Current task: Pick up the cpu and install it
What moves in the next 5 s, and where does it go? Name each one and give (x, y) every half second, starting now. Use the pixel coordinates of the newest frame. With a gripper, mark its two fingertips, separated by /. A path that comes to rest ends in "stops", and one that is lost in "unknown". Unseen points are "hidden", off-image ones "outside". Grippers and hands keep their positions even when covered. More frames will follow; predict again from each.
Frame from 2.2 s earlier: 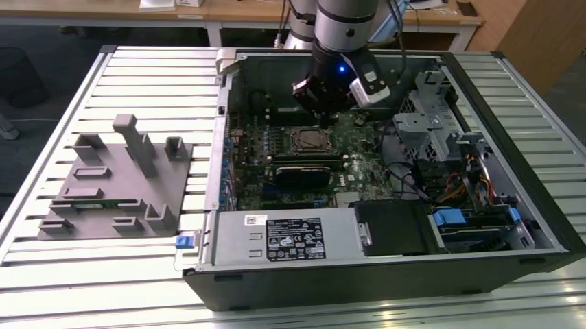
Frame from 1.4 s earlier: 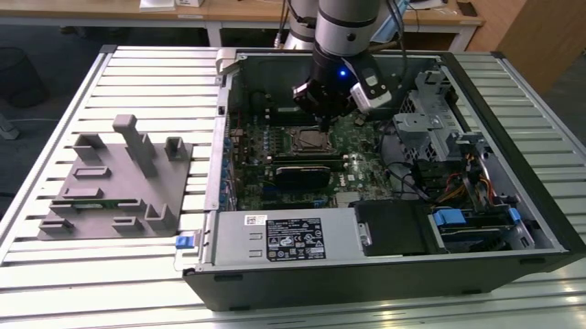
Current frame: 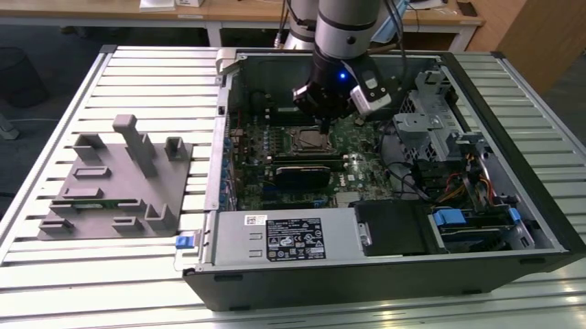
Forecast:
gripper: (323, 135)/(323, 135) (323, 136)/(323, 136) (323, 137)/(323, 137) (323, 138)/(323, 138) (323, 140)/(323, 140) (324, 141)/(323, 141) (323, 143)/(323, 143) (321, 144)/(320, 144) (316, 145)/(316, 145) stops

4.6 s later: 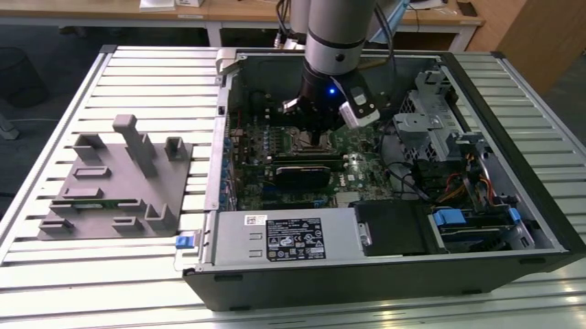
gripper: (314, 146)/(314, 146) (312, 148)/(312, 148) (306, 149)/(305, 149) (303, 150)/(303, 150) (302, 149)/(302, 149) (301, 151)/(301, 151) (300, 153)/(299, 153) (298, 154)/(297, 154) stops

